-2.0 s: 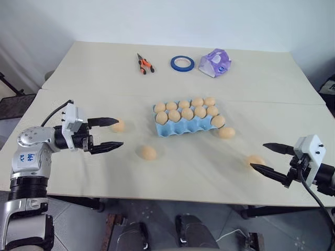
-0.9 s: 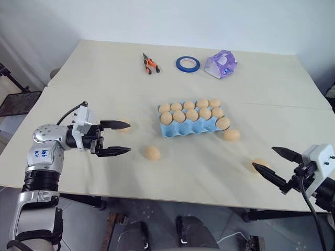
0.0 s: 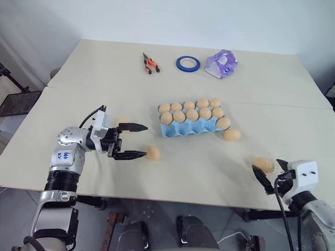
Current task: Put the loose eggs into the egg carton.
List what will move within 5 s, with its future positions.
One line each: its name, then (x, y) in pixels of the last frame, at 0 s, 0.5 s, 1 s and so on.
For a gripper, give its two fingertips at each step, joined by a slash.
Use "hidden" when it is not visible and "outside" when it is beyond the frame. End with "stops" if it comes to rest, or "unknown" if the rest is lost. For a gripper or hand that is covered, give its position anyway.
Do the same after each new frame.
brown egg: (263, 165) (264, 162) (256, 140) (217, 116) (211, 122) stops
brown egg: (232, 135) (233, 135) (232, 134) (234, 134) (232, 133) (233, 134) (232, 133) (232, 133) (235, 130) (236, 123) (220, 124)
left gripper: (148, 128)/(148, 153) (149, 127)/(148, 153) (148, 126)/(148, 152) (147, 123)/(148, 149) (146, 122)/(148, 147) (145, 118)/(147, 143) (145, 115)/(147, 140) (143, 114)/(145, 139) stops
right gripper: (252, 165)/(276, 159) (250, 158)/(270, 156) (243, 136)/(263, 135) (208, 113)/(225, 109) (208, 123)/(227, 113) (241, 142)/(262, 132) (233, 140)/(255, 131) (222, 135)/(240, 129) (227, 130)/(242, 126) (226, 123)/(243, 117) (209, 124)/(226, 115)

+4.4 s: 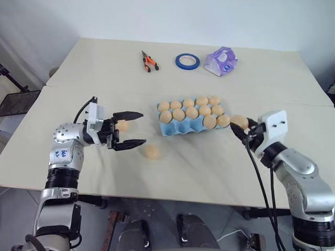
brown egg: (239, 122) (223, 123) (207, 124) (197, 125) (196, 125) (198, 126) (197, 126) (197, 125) (199, 126) (202, 126) (202, 127)
brown egg: (152, 152) (152, 152) (152, 152) (152, 152) (152, 152) (153, 152) (153, 152) (153, 152) (164, 143) (180, 128) (188, 120)
left gripper: (144, 115)/(147, 141) (143, 114)/(146, 139) (142, 113)/(146, 137) (140, 111)/(146, 135) (109, 125)/(121, 146) (112, 145)/(126, 167) (140, 141)/(154, 160) (151, 141)/(163, 156) (165, 135)/(174, 146) (180, 119)/(189, 130) (186, 109)/(198, 123)
right gripper: (230, 123)/(246, 118) (212, 123)/(229, 115) (195, 124)/(212, 113) (188, 125)/(205, 110) (214, 145)/(225, 124) (224, 145)/(233, 124) (224, 143)/(235, 123) (224, 142)/(236, 123) (225, 142)/(239, 123) (226, 142)/(241, 124) (227, 144)/(243, 126)

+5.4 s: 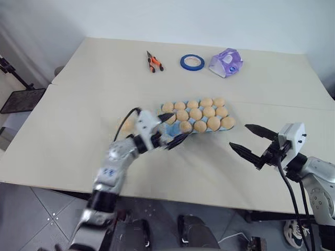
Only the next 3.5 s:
brown egg: (126, 124) (125, 124) (123, 125) (125, 125) (127, 123) (146, 122) (165, 120) (177, 121)
left gripper: (175, 113)/(189, 133) (109, 132)/(124, 147) (76, 136)/(96, 144) (101, 125)/(118, 134) (122, 116)/(136, 127) (143, 115)/(154, 126) (163, 113)/(173, 126) (177, 114)/(184, 130)
right gripper: (229, 143)/(244, 125) (227, 142)/(241, 123) (225, 142)/(238, 123) (225, 154)/(236, 133) (225, 164)/(234, 141) (226, 165)/(236, 142) (226, 166)/(238, 144) (227, 166)/(240, 144)

